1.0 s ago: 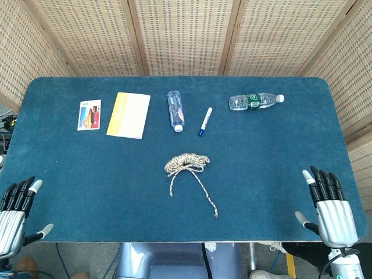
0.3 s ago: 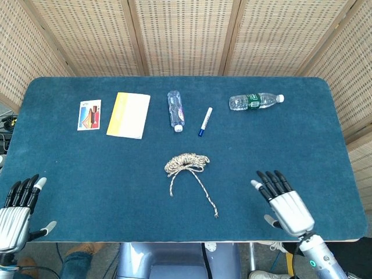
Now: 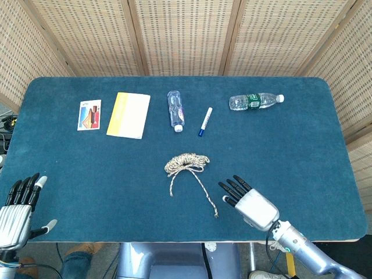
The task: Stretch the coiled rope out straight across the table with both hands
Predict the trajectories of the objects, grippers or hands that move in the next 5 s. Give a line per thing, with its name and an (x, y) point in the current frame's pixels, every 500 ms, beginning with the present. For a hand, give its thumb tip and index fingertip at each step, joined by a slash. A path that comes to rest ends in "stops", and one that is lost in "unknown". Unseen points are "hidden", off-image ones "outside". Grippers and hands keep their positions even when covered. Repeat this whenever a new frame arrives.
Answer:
left robot hand: (56, 221)/(46, 177) (58, 219)/(48, 176) (58, 219)/(49, 176) (59, 219)/(50, 176) (60, 219)/(51, 176) (60, 219)/(51, 176) (60, 219)/(51, 176) (60, 219)/(51, 176) (60, 219)/(52, 176) (60, 219)/(52, 176) (70, 216)/(66, 175)
right robot hand: (241, 216)/(224, 198) (214, 210)/(206, 202) (205, 207)/(197, 206) (211, 200)/(205, 198) (219, 193)/(213, 186) (223, 191)/(216, 179) (221, 191)/(215, 180) (219, 191)/(214, 182) stops

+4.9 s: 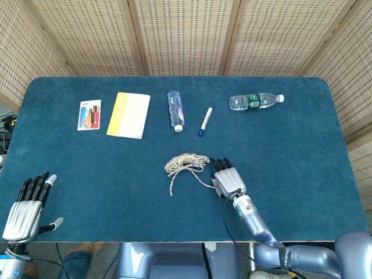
left robot hand: (63, 219)/(55, 176) (96, 205)/(110, 173) (139, 193)/(148, 179) (169, 189)/(174, 183) (174, 190)/(180, 185) (177, 189)/(182, 185) (178, 188)/(182, 186) (178, 187)/(182, 186) (172, 184)/(175, 181) (146, 169)/(149, 164) (116, 161)/(118, 154)
right robot hand: (217, 189)/(213, 181) (217, 189)/(213, 181) (217, 189)/(213, 181) (216, 188)/(212, 180) (216, 187)/(212, 180) (216, 187)/(213, 180) (216, 187)/(213, 180) (216, 187)/(213, 180) (220, 184)/(217, 177) (235, 172)/(233, 165) (257, 165)/(255, 157)

